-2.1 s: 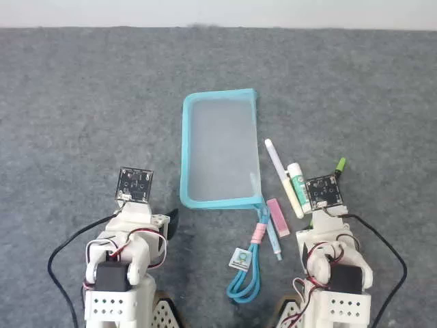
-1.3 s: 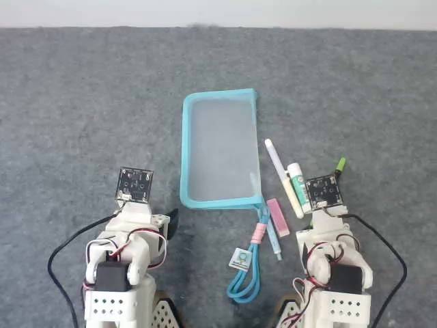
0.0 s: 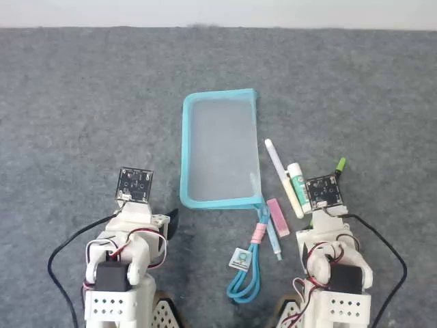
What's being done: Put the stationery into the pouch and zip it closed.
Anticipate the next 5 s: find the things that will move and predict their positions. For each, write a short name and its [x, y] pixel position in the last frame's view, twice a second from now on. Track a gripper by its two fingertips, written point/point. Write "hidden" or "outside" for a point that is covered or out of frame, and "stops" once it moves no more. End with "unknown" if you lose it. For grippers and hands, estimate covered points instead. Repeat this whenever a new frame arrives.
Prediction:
translucent blue zipper pouch: [221, 150] [221, 150] [221, 150] [221, 150] [221, 150] [221, 150] [221, 150] [228, 143] [235, 139] [239, 138] [241, 138]
light blue pen: [266, 217] [266, 217] [266, 217] [266, 217] [266, 217] [266, 217] [265, 217] [283, 205] hidden hidden hidden
green and black marker: [327, 196] [327, 196] [327, 196] [327, 196] [327, 196] [327, 196] [327, 196] [330, 197] [337, 199] [345, 200] [350, 201]
right gripper: [315, 214]/[323, 212] [315, 214]/[323, 212] [312, 208]/[323, 205] [309, 201]/[323, 198] [277, 204]/[297, 194] [247, 212]/[273, 195] [252, 222]/[276, 207] [281, 209]/[302, 199] [300, 192]/[320, 186] [304, 182]/[323, 177] [305, 178]/[324, 173]

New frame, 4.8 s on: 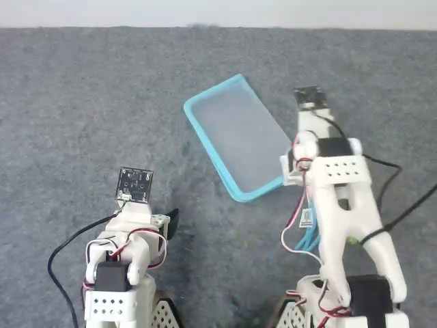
left gripper: [178, 209]/[140, 200] [178, 209]/[140, 200] [178, 209]/[140, 200] [178, 209]/[140, 200] [178, 209]/[140, 200] [175, 207]/[139, 198] [170, 203]/[137, 194] [165, 199]/[135, 191] stops
right gripper: [306, 176]/[325, 172] [304, 179]/[321, 175] [301, 182]/[317, 177] [296, 185]/[313, 179] [290, 187]/[308, 181] [285, 188]/[304, 181] [280, 188]/[300, 181] [275, 188]/[296, 180] [279, 192]/[300, 185] [280, 205]/[301, 198] [283, 205]/[297, 201]

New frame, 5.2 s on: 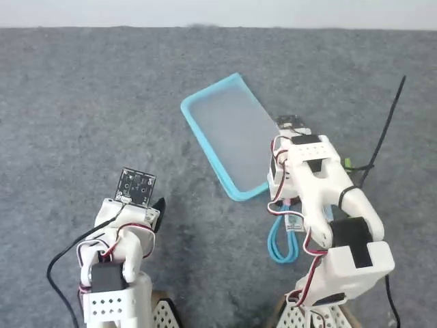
translucent blue zipper pouch: [236, 137] [235, 136] [234, 134] [227, 131] [209, 134] [203, 130] [177, 130] [172, 145] [177, 152] [176, 148] [175, 145]
left gripper: [163, 197]/[135, 190] [163, 197]/[135, 190] [163, 197]/[134, 189] [164, 188]/[131, 179] [176, 165]/[128, 153] [202, 174]/[158, 159] [194, 174]/[152, 162] [176, 170]/[127, 163] [178, 171]/[123, 164] [196, 186]/[141, 166] [216, 199]/[159, 174]
right gripper: [285, 204]/[296, 201] [286, 196]/[295, 194] [287, 189]/[295, 186] [280, 175]/[288, 172] [251, 175]/[258, 170] [235, 169]/[241, 164] [216, 189]/[223, 183] [224, 194]/[231, 188] [231, 188]/[238, 182] [228, 182]/[235, 177] [225, 183]/[232, 178]

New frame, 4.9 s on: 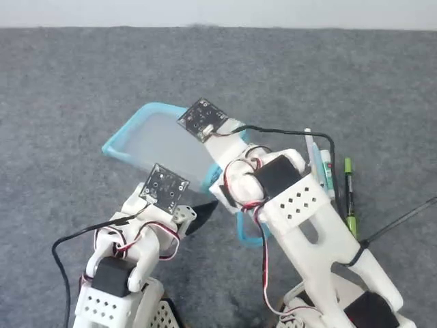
translucent blue zipper pouch: [175, 146] [173, 144] [180, 131] [204, 141] [204, 142] [203, 142] [202, 142] [202, 142] [202, 143] [204, 148] [206, 150]
left gripper: [218, 201]/[161, 176] [209, 189]/[152, 169] [191, 178]/[135, 166] [208, 194]/[153, 172] [207, 193]/[153, 172] [206, 193]/[152, 171] [209, 194]/[156, 171] [212, 195]/[160, 171] [215, 196]/[164, 171] [214, 199]/[163, 172] [216, 208]/[168, 176]
right gripper: [225, 182]/[231, 177] [225, 185]/[232, 180] [237, 182]/[244, 176] [235, 189]/[242, 183] [233, 191]/[240, 186] [232, 194]/[239, 189] [230, 196]/[237, 191] [229, 199]/[236, 193] [228, 201]/[235, 196] [228, 205]/[235, 199] [227, 206]/[234, 200]

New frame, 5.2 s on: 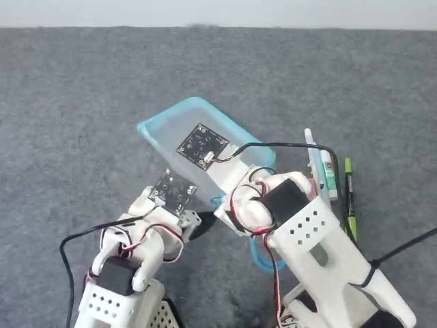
translucent blue zipper pouch: [206, 150] [199, 145] [202, 126] [200, 132] [201, 132] [206, 132] [221, 135] [226, 145] [241, 159] [266, 177] [274, 182]
left gripper: [218, 213]/[172, 178] [214, 199]/[164, 173] [208, 188]/[150, 169] [207, 187]/[148, 169] [206, 187]/[147, 169] [202, 187]/[144, 169] [202, 187]/[145, 169] [207, 186]/[157, 167] [199, 179]/[171, 164] [191, 178]/[171, 165] [202, 188]/[177, 167]
right gripper: [226, 205]/[233, 200] [225, 206]/[232, 201] [235, 207]/[242, 202] [235, 212]/[242, 206] [237, 215]/[244, 209] [244, 218]/[251, 213] [250, 218]/[257, 213] [236, 214]/[243, 208] [232, 214]/[239, 209] [235, 221]/[242, 216] [233, 231]/[240, 225]

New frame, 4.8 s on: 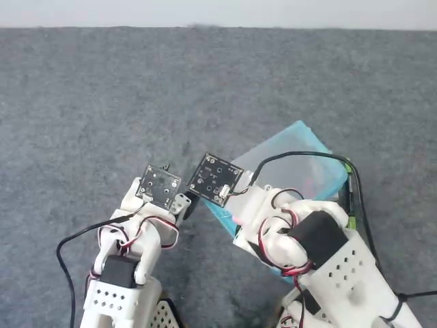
translucent blue zipper pouch: [270, 178] [279, 189] [259, 178] [228, 159] [203, 145] [201, 144] stops
left gripper: [200, 185]/[169, 165] [204, 193]/[189, 172] [195, 177]/[193, 172] [174, 172]/[168, 165] [156, 167]/[149, 161] [155, 166]/[148, 161] stops
right gripper: [235, 221]/[242, 216] [231, 246]/[237, 240] [235, 244]/[241, 238] [246, 216]/[252, 210] [257, 193]/[263, 188] [264, 190]/[271, 184] [284, 187]/[298, 178] [312, 182]/[336, 170] [330, 212]/[357, 204] [337, 231]/[365, 227] [344, 229]/[364, 225]

